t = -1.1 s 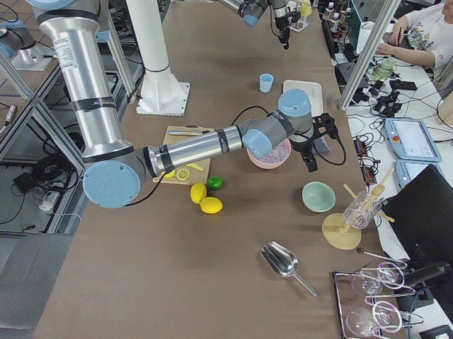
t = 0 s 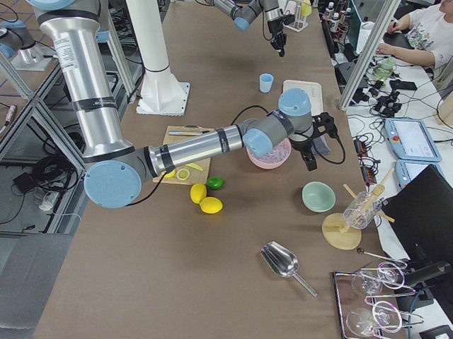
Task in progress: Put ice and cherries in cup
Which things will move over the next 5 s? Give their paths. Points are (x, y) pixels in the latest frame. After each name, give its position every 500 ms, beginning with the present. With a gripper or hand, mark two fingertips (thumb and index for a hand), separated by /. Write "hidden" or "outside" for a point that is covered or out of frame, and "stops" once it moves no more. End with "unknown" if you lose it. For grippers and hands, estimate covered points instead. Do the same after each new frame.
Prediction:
hand on the right: (393, 31)/(389, 32) (397, 37)/(393, 38) (402, 43)/(397, 44) (403, 44)/(397, 46) (403, 44)/(397, 46) (402, 41)/(396, 43) (401, 38)/(395, 40) stops
robot's left gripper: (282, 58)/(281, 59) (275, 69)/(274, 69) (271, 73)/(270, 74) (271, 73)/(268, 76) (280, 62)/(272, 68) (295, 35)/(291, 42) (298, 9)/(298, 15) outside/(297, 2) outside outside outside/(287, 0)
robot's right gripper: (301, 148)/(311, 167) (301, 148)/(310, 167) (301, 149)/(310, 168) (300, 149)/(310, 169) (300, 149)/(310, 168) (301, 149)/(310, 168) (301, 150)/(309, 169) (294, 168)/(300, 187) (286, 180)/(290, 201) (286, 179)/(290, 200) (286, 177)/(290, 198)

